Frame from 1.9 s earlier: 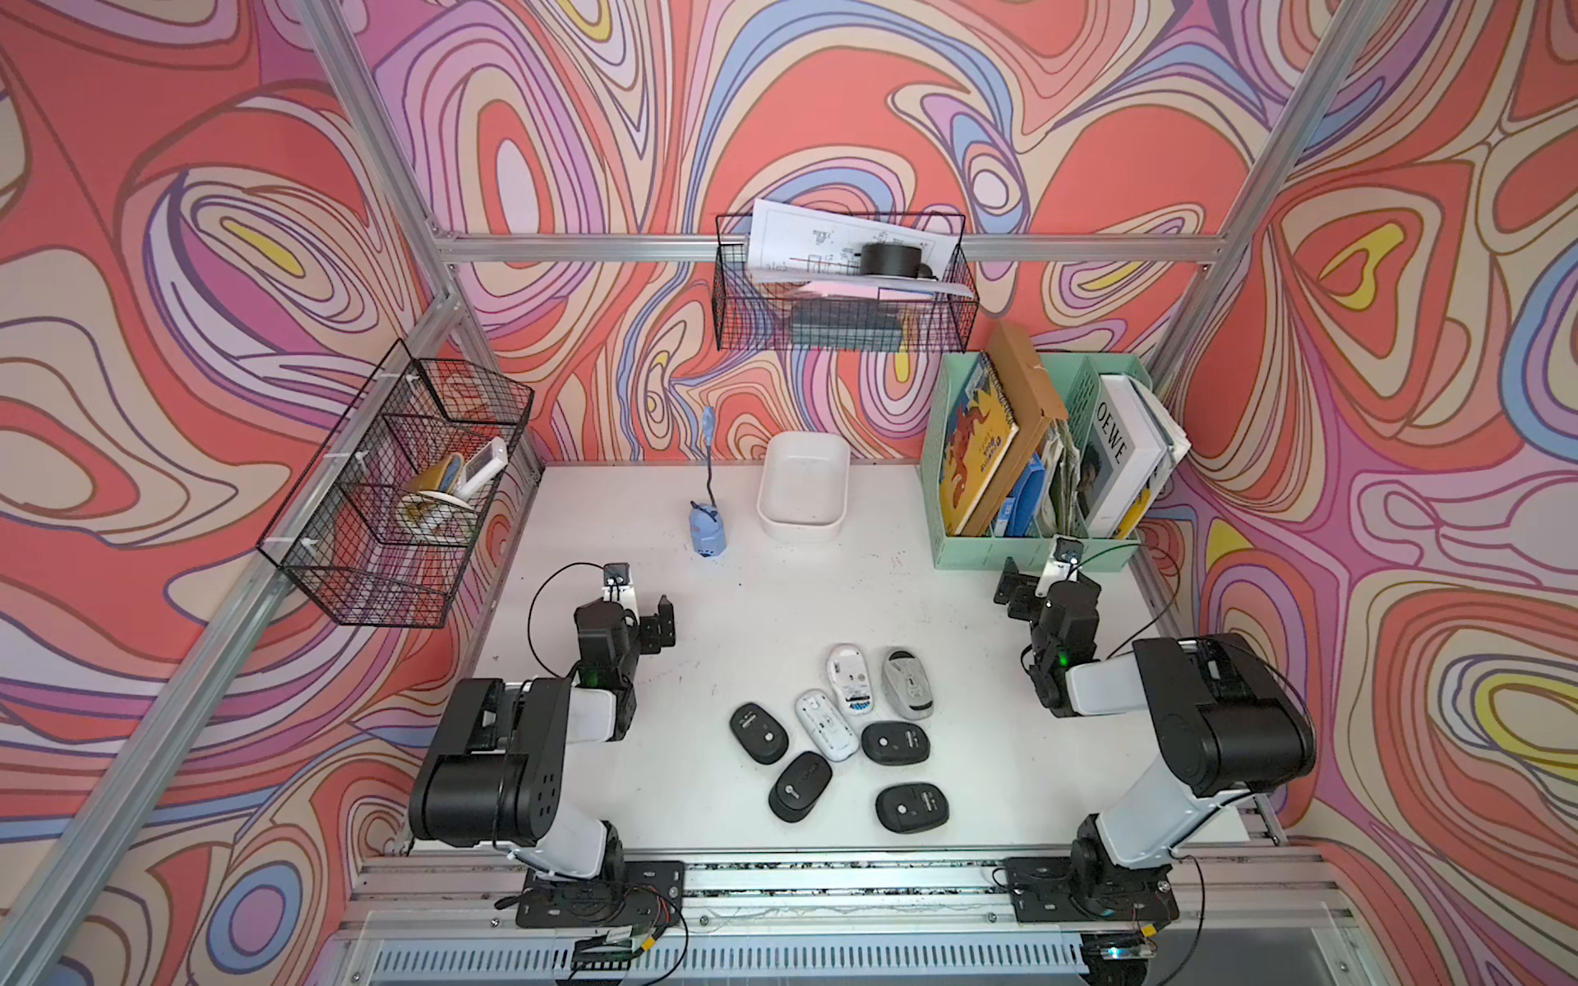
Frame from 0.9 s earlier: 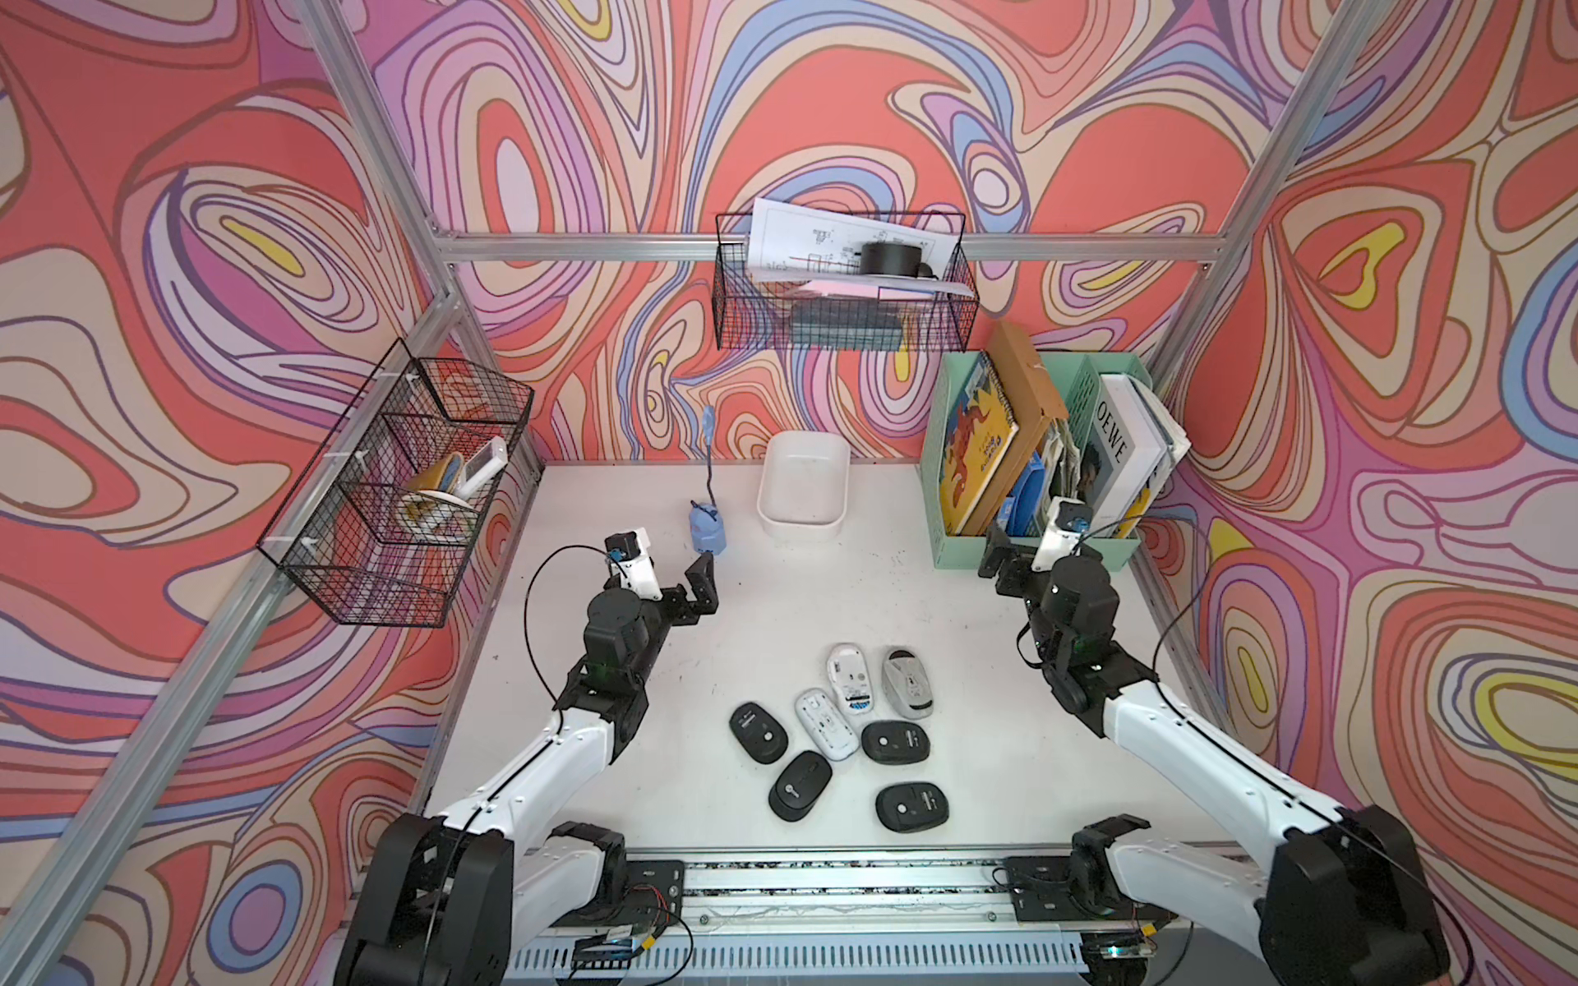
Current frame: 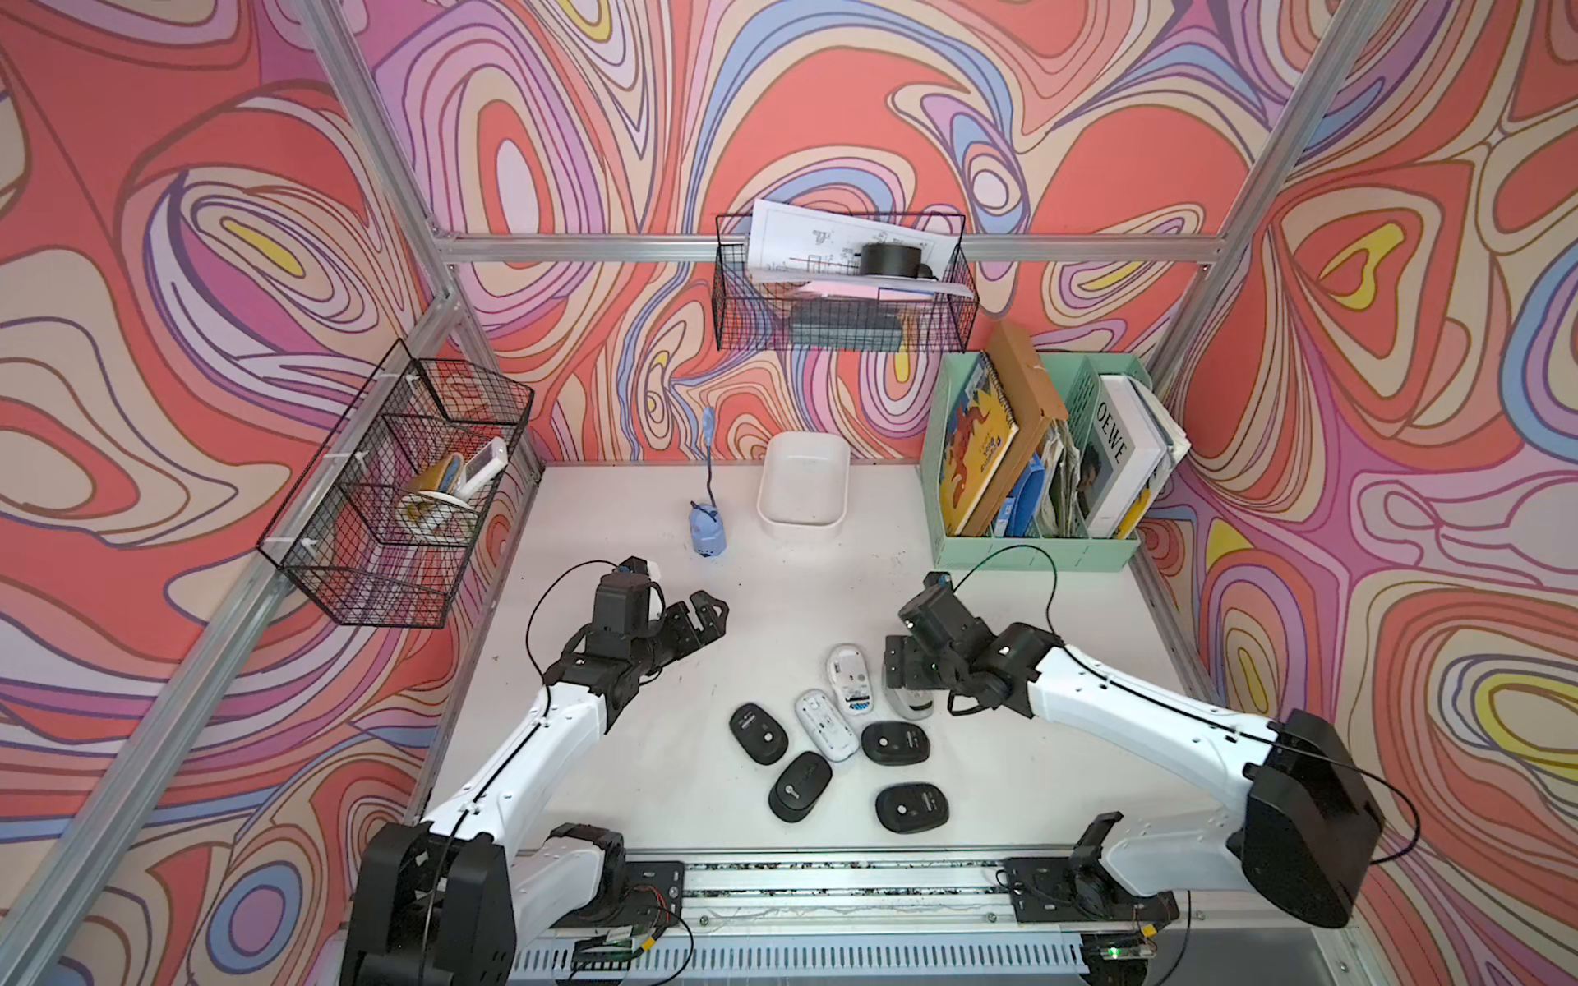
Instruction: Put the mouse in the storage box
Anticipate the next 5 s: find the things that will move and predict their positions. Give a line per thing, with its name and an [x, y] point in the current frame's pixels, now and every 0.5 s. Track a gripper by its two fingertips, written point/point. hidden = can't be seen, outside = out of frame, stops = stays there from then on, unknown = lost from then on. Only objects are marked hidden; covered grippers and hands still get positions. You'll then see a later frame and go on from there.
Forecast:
gray mouse: [907, 683] hidden hidden hidden hidden [846, 569] [811, 511] [804, 495] [815, 516] [820, 530] [821, 534]
white storage box: [804, 483] [804, 483] [804, 483] [804, 483] [804, 483] [804, 483] [804, 483] [804, 483] [812, 496] [821, 511] [824, 515]
robot's left gripper: [680, 634]/[727, 608] [688, 640]/[736, 616] [686, 643]/[734, 619] [686, 646]/[733, 621] [732, 601]/[787, 583] [714, 627]/[768, 607] [690, 644]/[746, 624] stops
robot's right gripper: [888, 657]/[947, 656] [877, 685]/[927, 676] [879, 693]/[924, 683] [889, 688]/[917, 682] [888, 661]/[915, 660] [839, 562]/[863, 567] [792, 496]/[812, 501] [790, 472]/[810, 478] [804, 509]/[823, 515] [815, 533]/[835, 540] [805, 512]/[833, 522]

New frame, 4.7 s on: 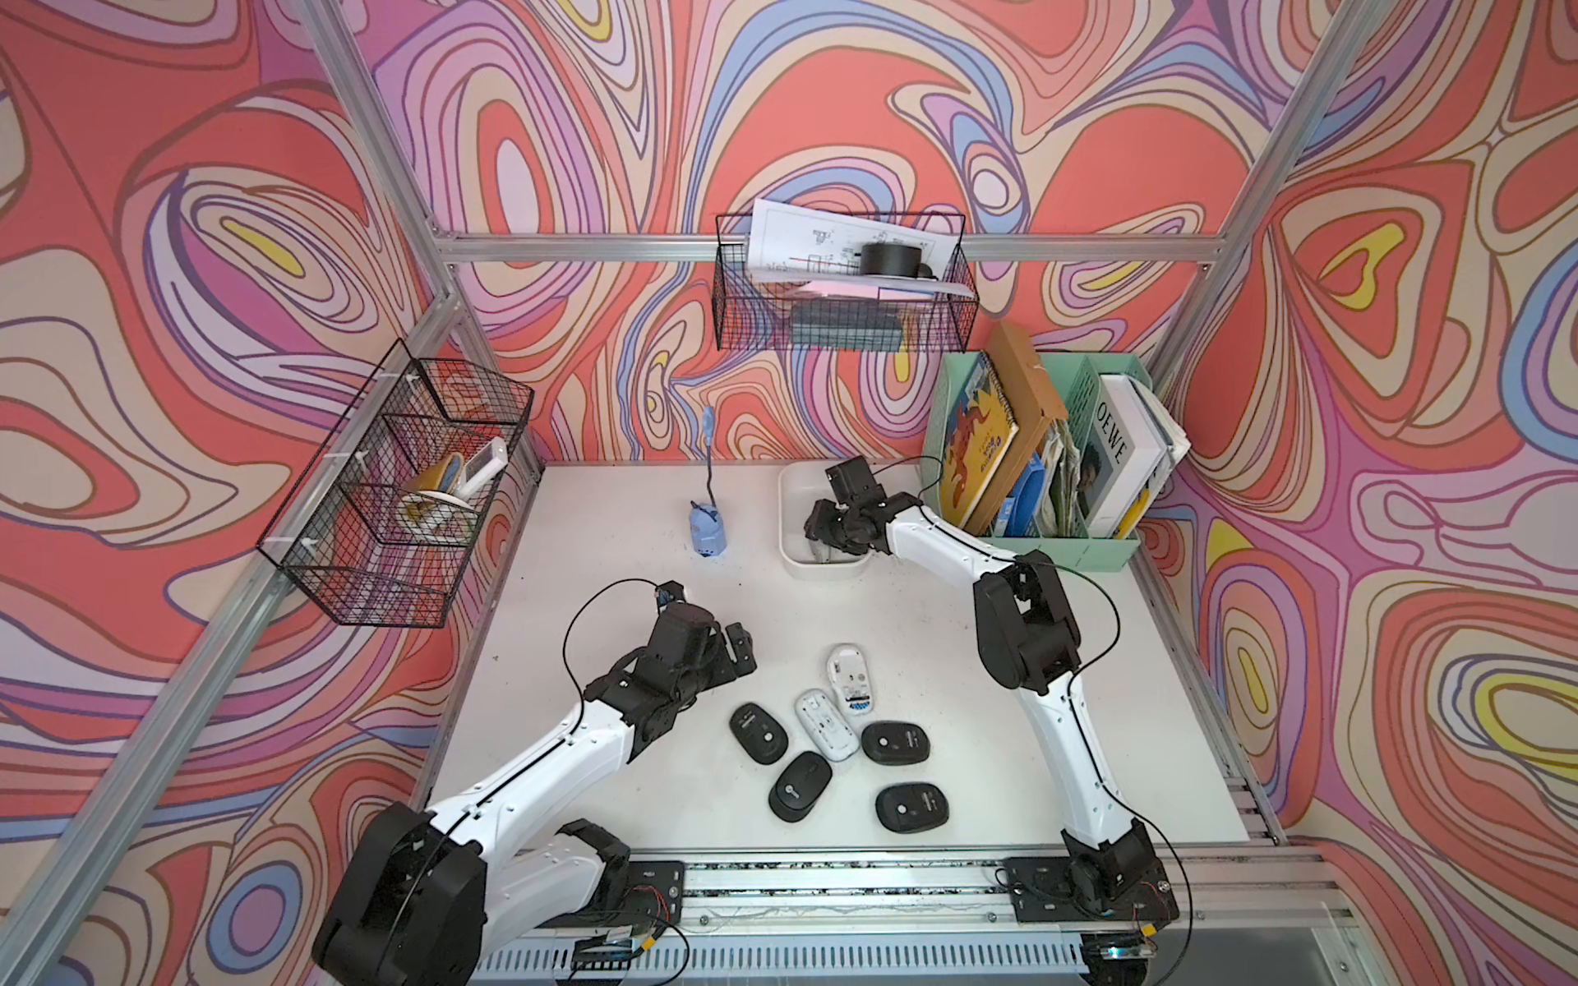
robot's left gripper: [694, 658]/[749, 638] [693, 654]/[748, 635] [693, 654]/[748, 635] [691, 657]/[746, 637] [688, 656]/[744, 637] [688, 657]/[744, 638] [717, 653]/[773, 637] [756, 681]/[813, 675] [773, 699]/[828, 695] [788, 707]/[834, 704] [805, 693]/[854, 689]
robot's right gripper: [808, 525]/[835, 535] [807, 513]/[836, 525] [807, 532]/[828, 538] [789, 519]/[805, 526] [795, 518]/[816, 530] [801, 518]/[836, 538] [822, 503]/[864, 522] [881, 562]/[930, 574] [926, 619]/[978, 631] [938, 637]/[990, 650] [938, 640]/[989, 654]

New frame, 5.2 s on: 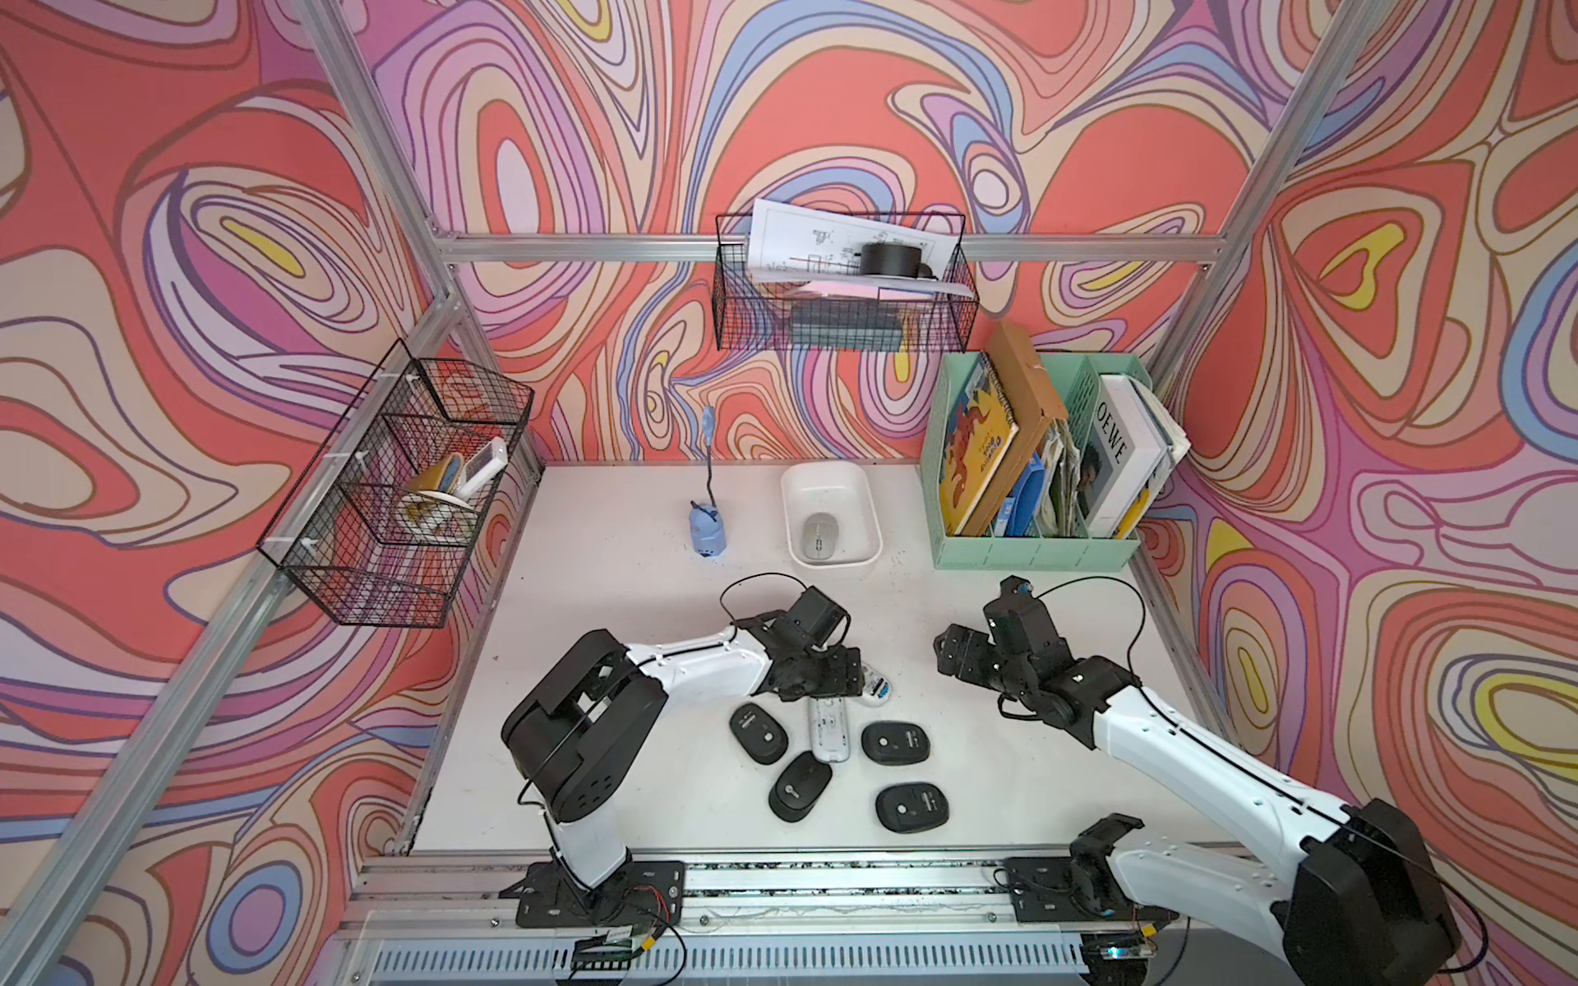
white mouse with blue label: [863, 680] [868, 685] [875, 680] [852, 666] [848, 601] hidden hidden hidden hidden hidden [853, 557]
robot's left gripper: [817, 687]/[864, 683] [839, 680]/[875, 676] [863, 668]/[877, 666] [841, 650]/[860, 650] [846, 557]/[865, 564] [863, 499]/[878, 509] [852, 510]/[866, 520] [839, 519]/[853, 529] [837, 521]/[861, 535] [840, 527]/[871, 543] [836, 516]/[886, 531]
robot's right gripper: [939, 643]/[990, 658] [939, 647]/[989, 661] [939, 646]/[989, 661] [957, 647]/[1011, 663] [967, 646]/[1023, 662] [967, 649]/[1022, 666] [964, 651]/[1018, 668] [961, 656]/[1014, 674] [958, 656]/[1012, 674] stops

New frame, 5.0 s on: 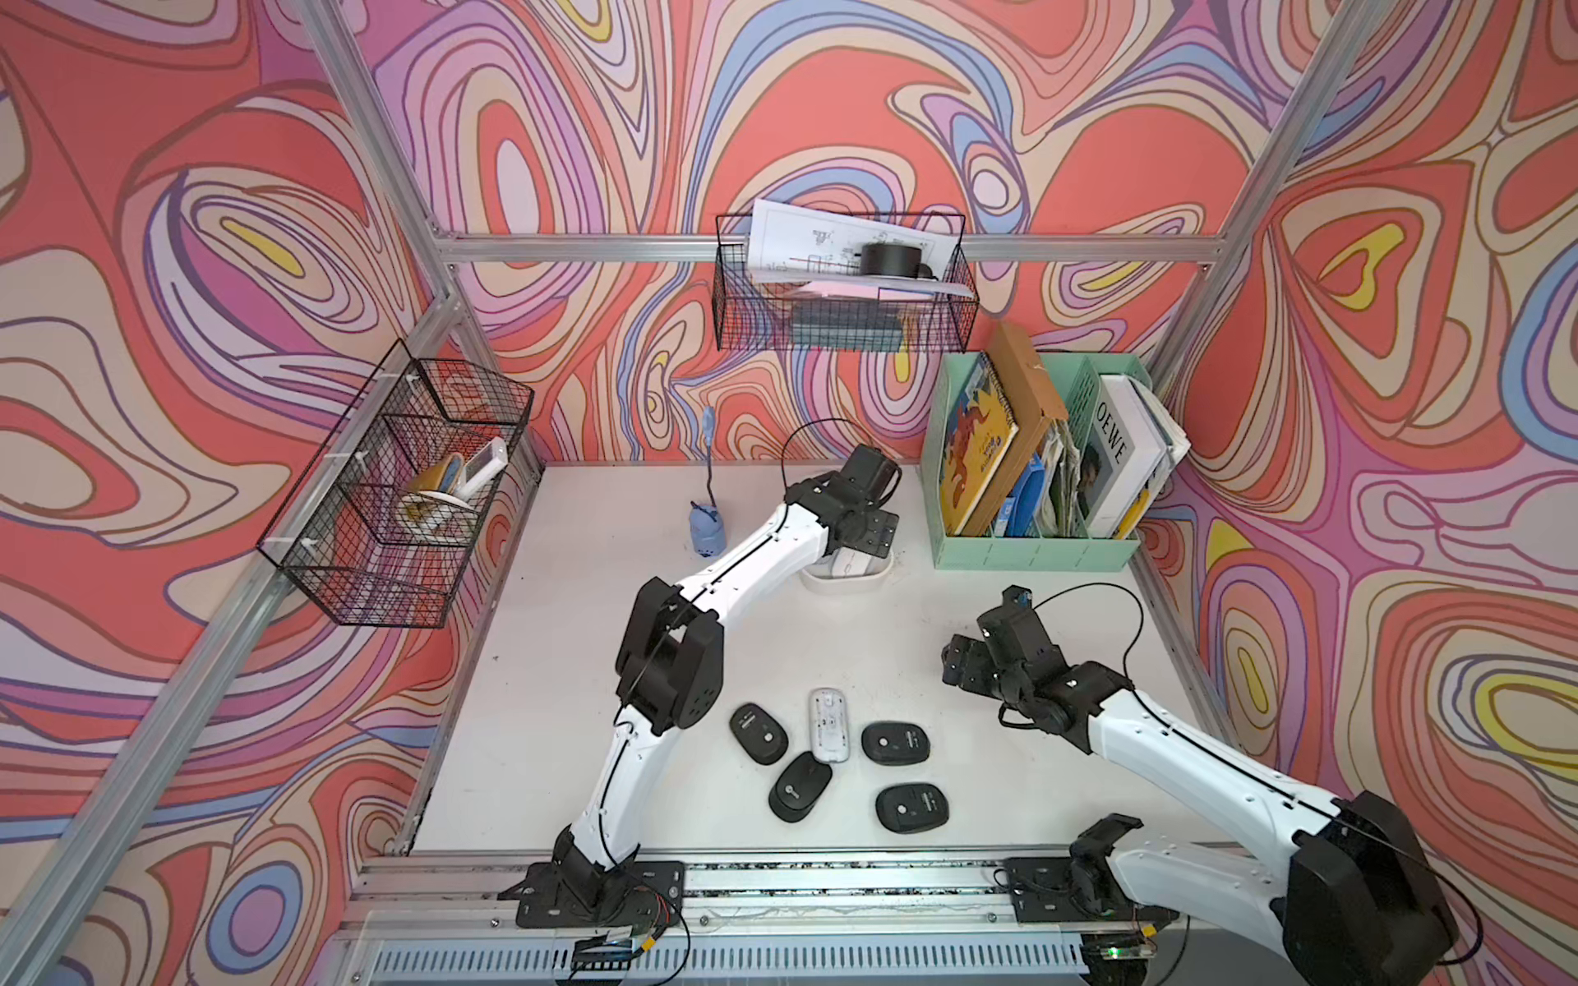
black mouse: [895, 742] [895, 742] hidden hidden hidden hidden hidden hidden [847, 527] [829, 508] [815, 507]
robot's left gripper: [832, 518]/[882, 533] [730, 614]/[788, 613] [701, 642]/[761, 633] [701, 641]/[762, 632] [700, 641]/[761, 631] [699, 642]/[760, 632] [699, 643]/[759, 633] [690, 632]/[751, 621] [677, 642]/[739, 630] [673, 653]/[735, 641] [673, 655]/[735, 643]
robot's right gripper: [946, 654]/[999, 667] [866, 723]/[921, 705] [858, 757]/[908, 729] [866, 756]/[910, 730] [877, 743]/[906, 728] [884, 734]/[907, 722] [883, 723]/[903, 716] [884, 618]/[904, 619] [833, 503]/[848, 508] [829, 483]/[841, 491] [819, 491]/[831, 504]

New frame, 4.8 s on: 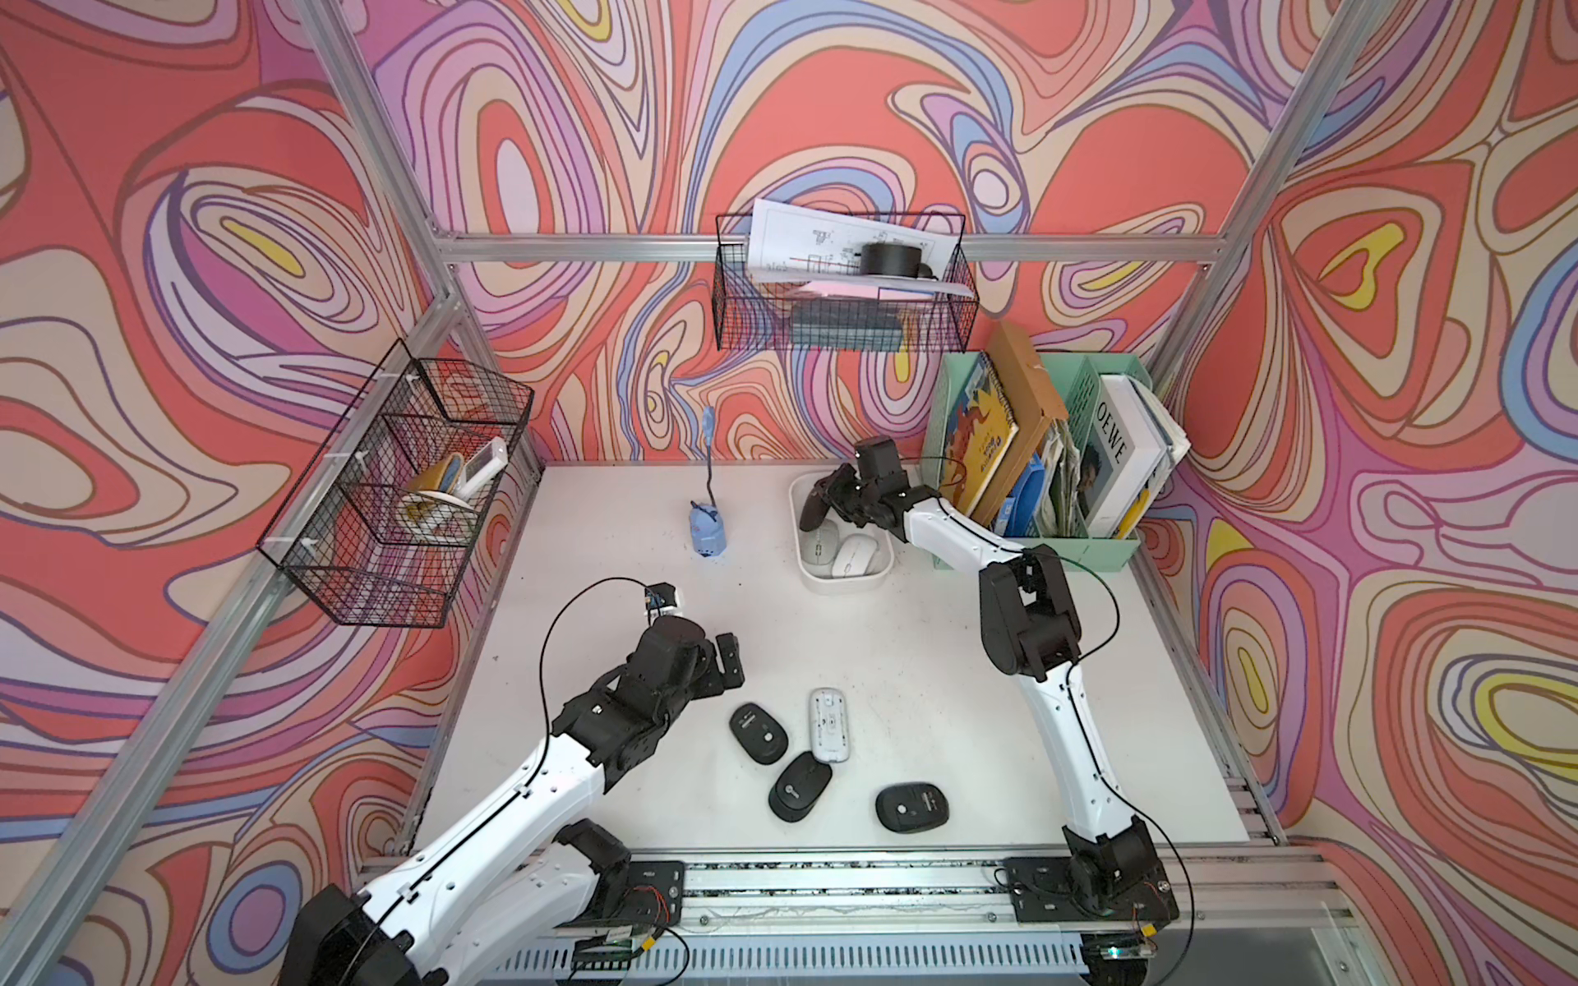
white mouse: [828, 725] [828, 725] [828, 725] [828, 725] [829, 725] [835, 724] [846, 722] [859, 720] stops
robot's left gripper: [673, 653]/[735, 642] [673, 656]/[734, 644] [704, 658]/[764, 649] [762, 708]/[816, 716] [784, 730]/[832, 735] [813, 731]/[845, 734] [816, 726]/[854, 729] [822, 719]/[872, 722] [829, 722]/[872, 724] [837, 715]/[885, 717] [838, 716]/[886, 718]
robot's right gripper: [819, 485]/[829, 495] [821, 490]/[842, 514] [844, 467]/[871, 491] [895, 547]/[931, 564] [913, 618]/[953, 628] [920, 632]/[961, 642] stops

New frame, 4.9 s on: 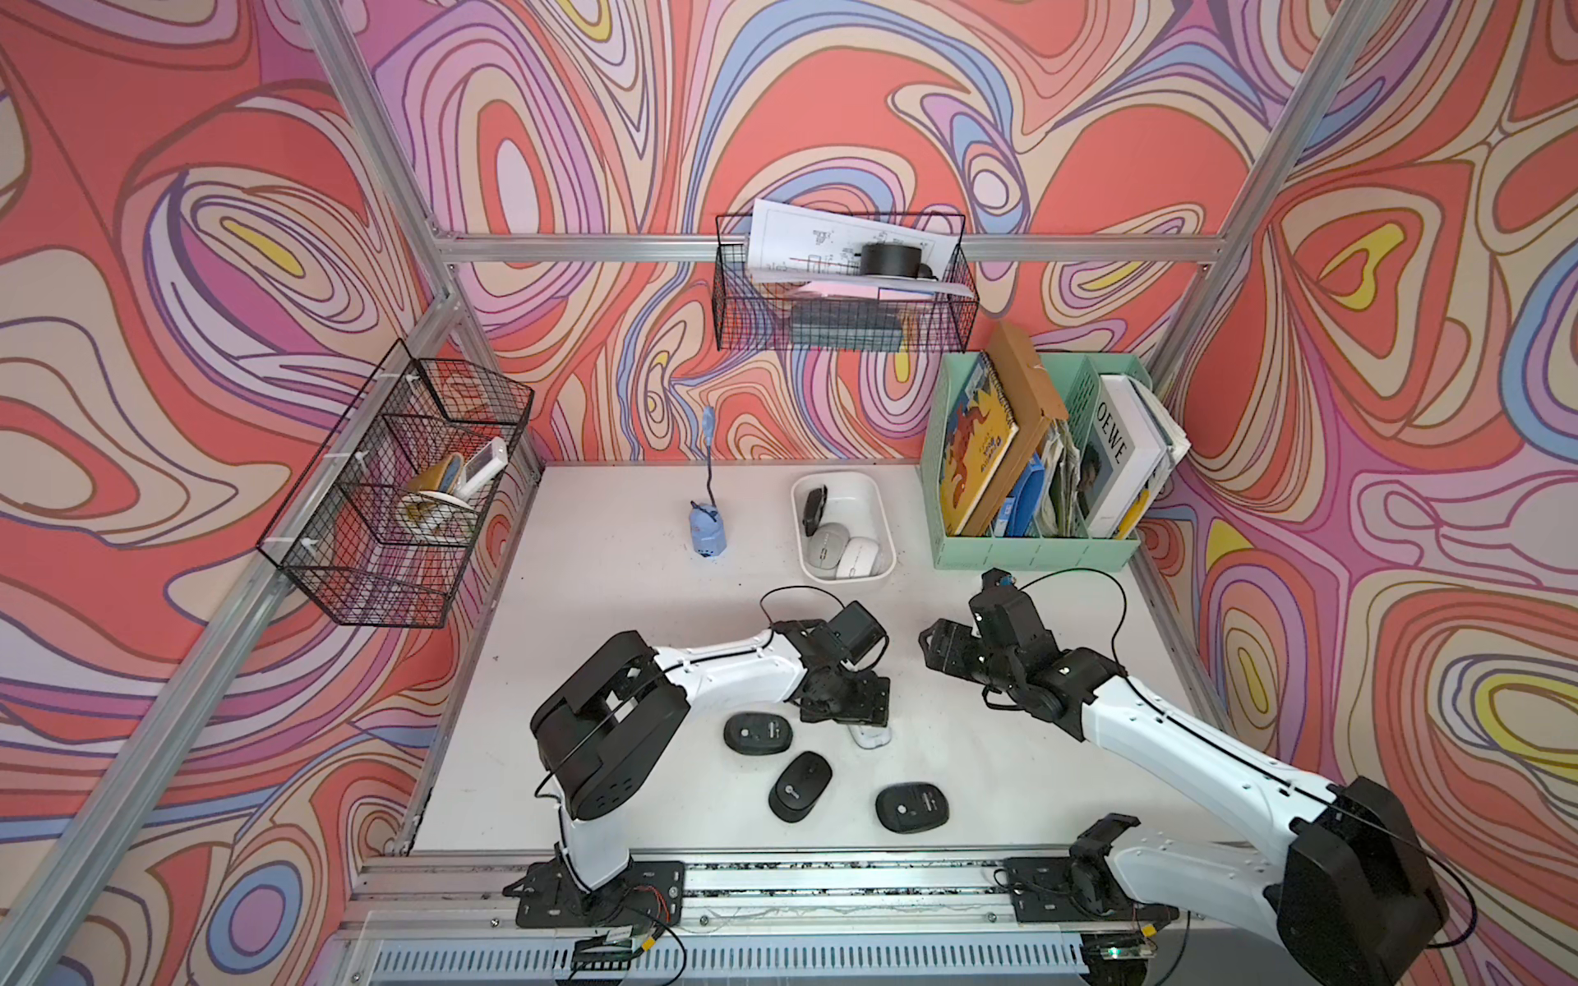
white mouse: [865, 717] [864, 707] [853, 688] hidden hidden hidden hidden hidden hidden [851, 518] [851, 518]
robot's left gripper: [837, 715]/[888, 718] [855, 711]/[889, 713] [852, 693]/[867, 695] [844, 539]/[860, 544] [857, 526]/[869, 533] [853, 505]/[863, 514] [845, 500]/[853, 510] [835, 494]/[855, 518] [835, 470]/[871, 494] [747, 577]/[803, 586] [706, 636]/[767, 635]
robot's right gripper: [923, 638]/[963, 649] [925, 640]/[965, 651] [927, 638]/[968, 650] [933, 638]/[974, 650] [935, 650]/[975, 663] [934, 660]/[974, 674] [935, 662]/[974, 676] [933, 665]/[972, 679] [905, 661]/[946, 669] [881, 741]/[926, 731] [865, 822]/[911, 794]

